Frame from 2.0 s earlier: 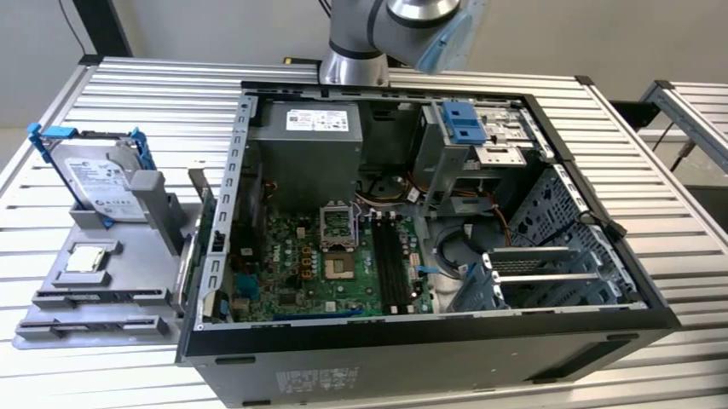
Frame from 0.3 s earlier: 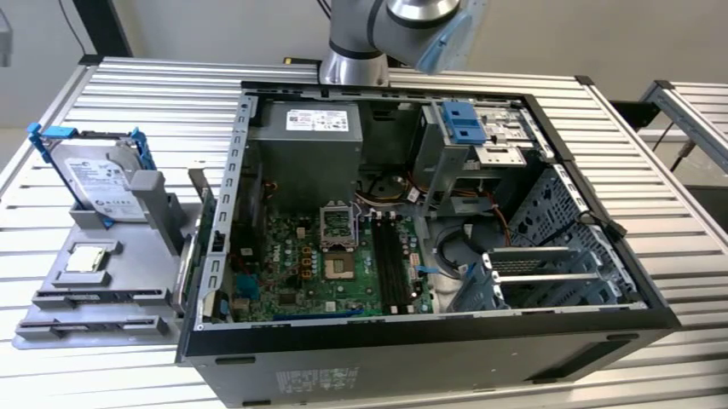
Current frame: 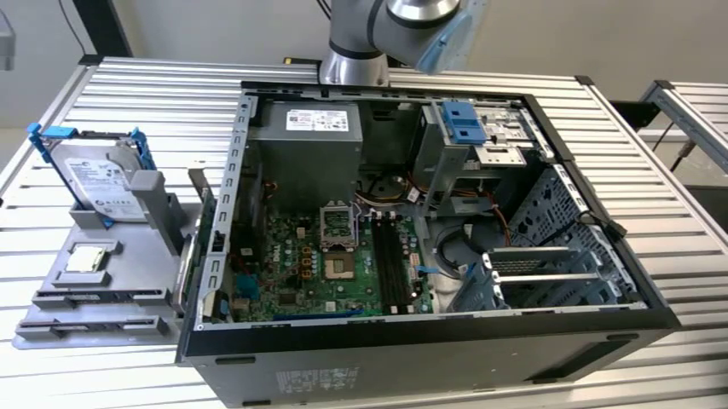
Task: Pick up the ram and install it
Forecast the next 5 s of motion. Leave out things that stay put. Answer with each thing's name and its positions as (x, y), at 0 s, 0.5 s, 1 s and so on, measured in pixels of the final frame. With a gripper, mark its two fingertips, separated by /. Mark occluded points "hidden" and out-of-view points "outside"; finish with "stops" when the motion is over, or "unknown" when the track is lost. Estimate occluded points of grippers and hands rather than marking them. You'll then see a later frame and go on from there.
black two-finger gripper: outside (6, 208)/(0, 245) (12, 214)/(0, 252) (18, 221)/(0, 261) (23, 228)/(0, 269) (27, 235)/(5, 277) (31, 243)/(10, 285) (35, 254)/(14, 297) (40, 262)/(20, 305) (45, 267)/(26, 309) (51, 273)/(32, 314)

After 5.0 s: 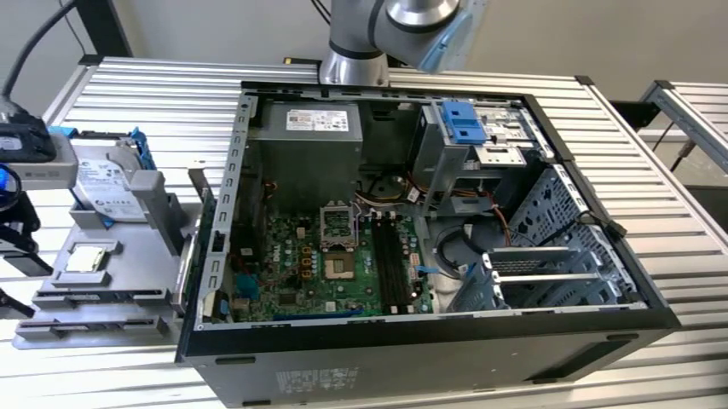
black two-finger gripper: (51, 273)/(32, 314) (57, 277)/(39, 318) (64, 282)/(47, 323) (68, 284)/(52, 326) (72, 287)/(57, 329) (77, 290)/(62, 331) (81, 293)/(66, 332) (85, 296)/(71, 334) (89, 299)/(76, 336) (93, 301)/(81, 337) (96, 303)/(84, 339)

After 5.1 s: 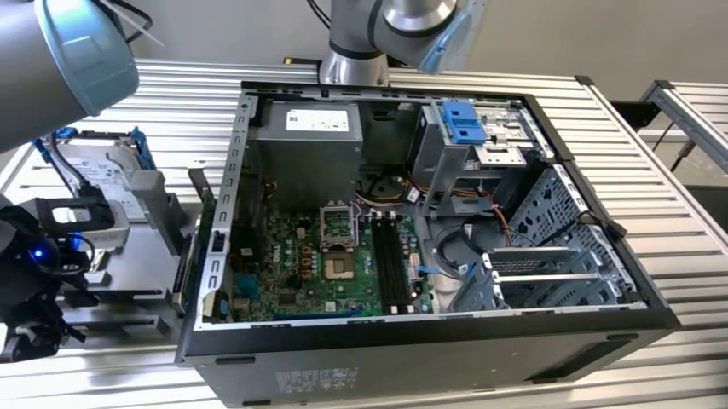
black two-finger gripper: (97, 303)/(84, 340) (96, 303)/(83, 340) (95, 303)/(82, 340) (95, 303)/(81, 340) (93, 306)/(82, 337) (92, 310)/(83, 332) (91, 312)/(84, 329) stops

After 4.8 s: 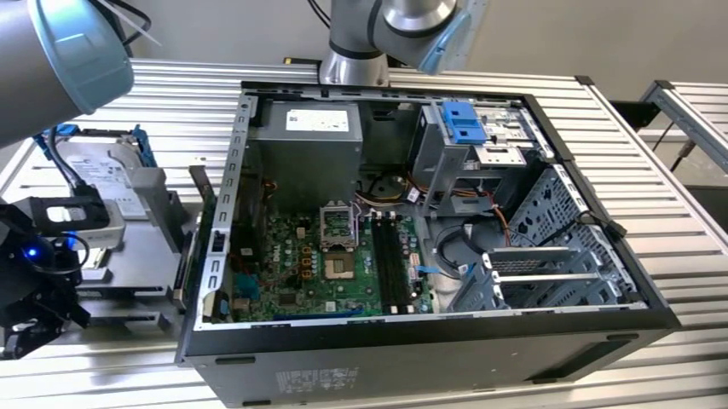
RAM stick: (91, 323) (90, 320) (88, 318) (85, 315) (83, 313) (80, 310) (75, 306) (71, 302) (67, 299) (64, 297) (58, 291)
black two-finger gripper: (89, 318)/(85, 325) (86, 316)/(84, 322) (84, 313)/(81, 320) (81, 310)/(77, 317) (79, 308)/(75, 316) (75, 305)/(72, 313) (69, 302)/(66, 309) (66, 298)/(63, 306) (63, 295)/(59, 303) (59, 292)/(56, 300) (52, 286)/(49, 294)

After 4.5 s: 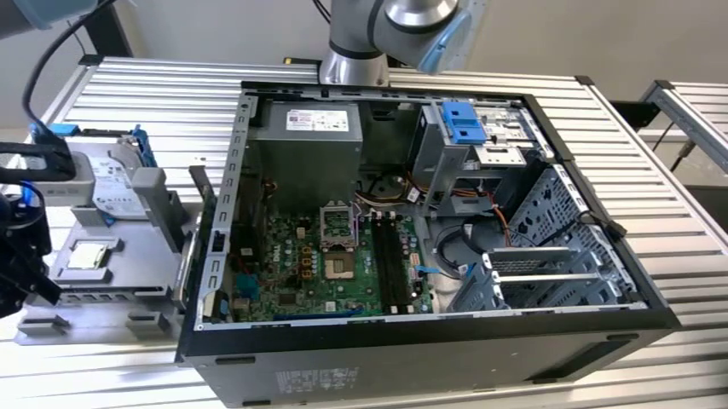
RAM stick: (64, 297) (58, 291) (53, 286) (48, 281) (38, 265) (27, 250) (17, 234) (9, 221) (6, 218) stops
black two-finger gripper: (59, 292)/(56, 300) (52, 286)/(49, 294) (45, 281)/(41, 289) (39, 275)/(34, 283) outside outside outside outside outside outside outside

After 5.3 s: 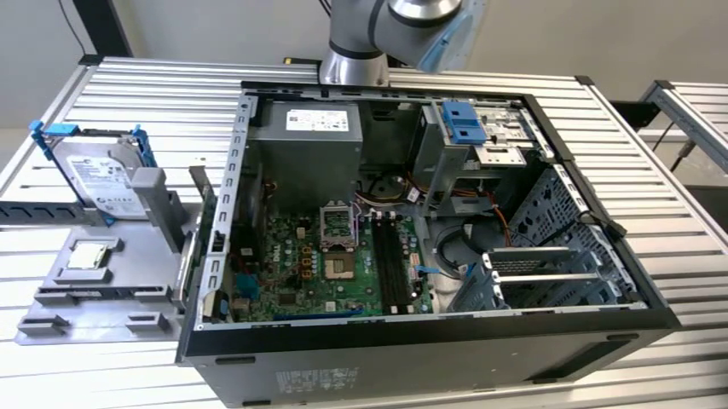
RAM stick: (13, 212) (30, 212) (50, 211) (73, 211) (96, 211) (120, 211) (143, 210) (170, 210) (197, 209) (225, 208) (255, 207)
black two-finger gripper: outside (16, 206)/(9, 215) (32, 205)/(25, 214) (58, 204)/(51, 214) (84, 204)/(77, 213) (109, 204)/(104, 213) (135, 203)/(130, 213) (162, 202)/(158, 212) (190, 201)/(186, 211) (218, 200)/(214, 210) (247, 198)/(244, 208)

